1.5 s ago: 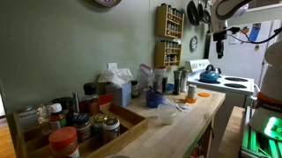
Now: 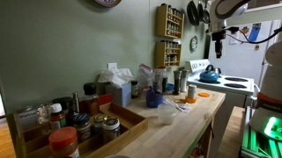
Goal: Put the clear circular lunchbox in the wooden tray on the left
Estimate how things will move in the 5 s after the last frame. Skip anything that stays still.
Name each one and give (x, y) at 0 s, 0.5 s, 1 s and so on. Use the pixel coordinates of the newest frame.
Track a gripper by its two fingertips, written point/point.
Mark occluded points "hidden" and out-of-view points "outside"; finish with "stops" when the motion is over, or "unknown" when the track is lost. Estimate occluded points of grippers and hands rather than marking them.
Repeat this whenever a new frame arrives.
clear circular lunchbox: (167, 114) (167, 114) (167, 114) (167, 114) (167, 114) (167, 114) (167, 114) (167, 114) (167, 114) (165, 112) (160, 107)
gripper: (220, 56)/(219, 58) (214, 51)/(215, 53) (214, 51)/(214, 54) (202, 51)/(198, 54) (197, 56)/(193, 58) (184, 69)/(177, 71) (181, 91)/(175, 97) (177, 106)/(169, 111) (173, 107)/(164, 111) (169, 107)/(165, 109) (166, 99)/(165, 99)

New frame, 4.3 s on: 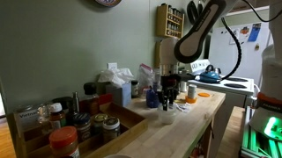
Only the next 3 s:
clear circular lunchbox: (167, 114) (162, 110) (151, 95) (148, 93) (140, 99) (130, 106) (120, 112)
gripper: (171, 108)/(165, 111) (166, 103)/(166, 103) (157, 85)/(156, 85) (156, 86)/(156, 86) (143, 86)/(143, 86) (129, 95)/(129, 95) (126, 101)/(125, 101)

